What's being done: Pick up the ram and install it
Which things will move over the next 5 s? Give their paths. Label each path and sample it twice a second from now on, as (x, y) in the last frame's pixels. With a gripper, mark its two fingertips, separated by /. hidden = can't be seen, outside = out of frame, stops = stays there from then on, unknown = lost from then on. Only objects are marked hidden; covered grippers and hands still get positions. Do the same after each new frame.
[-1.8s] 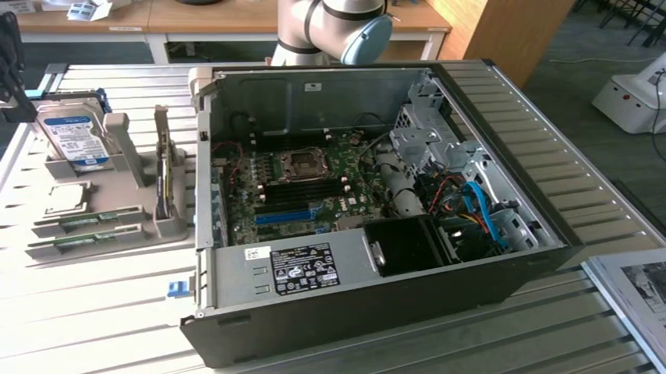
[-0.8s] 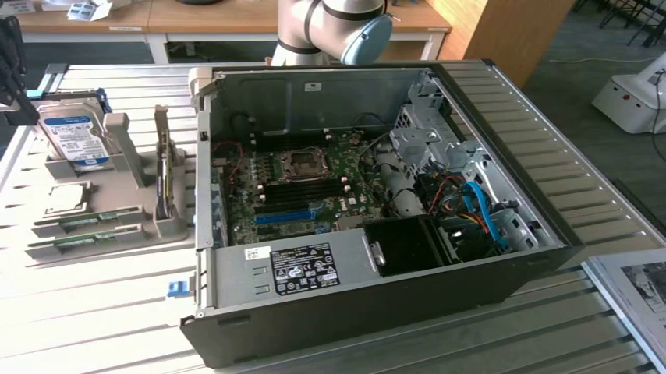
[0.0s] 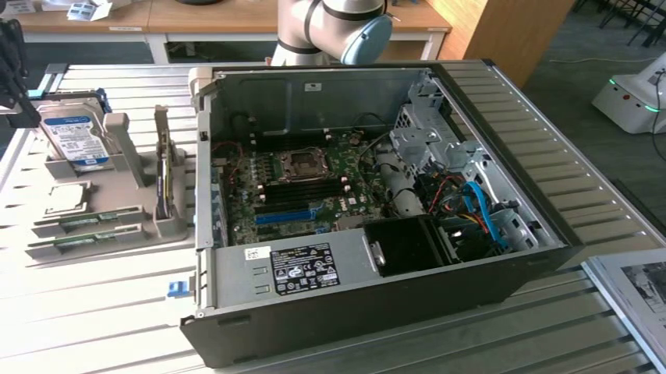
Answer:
black robot gripper: (24, 127)/(32, 116) (25, 128)/(33, 118) (26, 129)/(34, 118) (26, 129)/(34, 118) (26, 129)/(34, 119) (26, 131)/(35, 119) (25, 132)/(35, 119) (25, 134)/(35, 119) (27, 137)/(37, 122) (28, 140)/(39, 125) (30, 142)/(41, 128)

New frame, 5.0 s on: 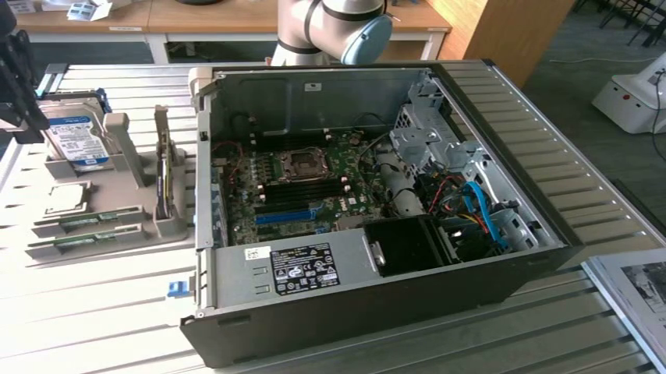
black robot gripper: (30, 142)/(41, 128) (32, 145)/(43, 131) (35, 148)/(45, 135) (38, 153)/(48, 140) (42, 158)/(51, 145) (45, 163)/(54, 149) (48, 166)/(57, 154) (51, 170)/(60, 158) (54, 174)/(63, 163) (56, 177)/(66, 167) (58, 179)/(67, 169)

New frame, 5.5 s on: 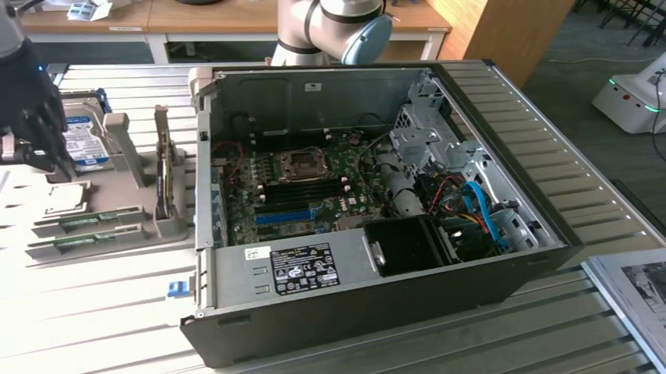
black robot gripper: (59, 182)/(69, 171) (62, 184)/(70, 174) (63, 186)/(72, 176) (65, 189)/(74, 178) (66, 192)/(75, 180) (68, 194)/(76, 183) (70, 196)/(78, 186) (72, 199)/(79, 189) (74, 202)/(80, 191) (75, 205)/(82, 194) (77, 207)/(83, 197)

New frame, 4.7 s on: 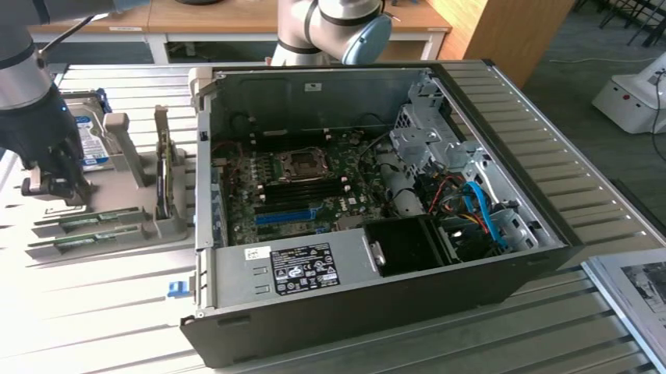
black robot gripper: (76, 206)/(82, 195) (78, 208)/(84, 198) (79, 210)/(84, 200) (80, 212)/(85, 201) (80, 213)/(85, 202) (81, 214)/(85, 204) (81, 216)/(85, 205) (80, 218)/(84, 208) (79, 220)/(84, 210) stops

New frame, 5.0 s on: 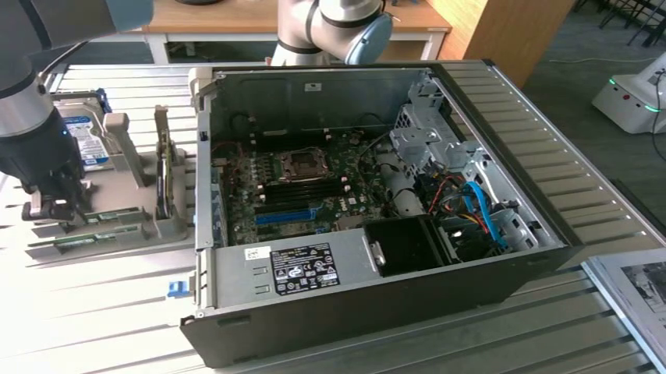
black robot gripper: (78, 225)/(82, 215) (77, 228)/(81, 217) (77, 230)/(81, 220) (76, 233)/(80, 222) (76, 233)/(80, 222) (79, 235)/(82, 225) (81, 237)/(84, 226) (82, 238)/(85, 227) stops

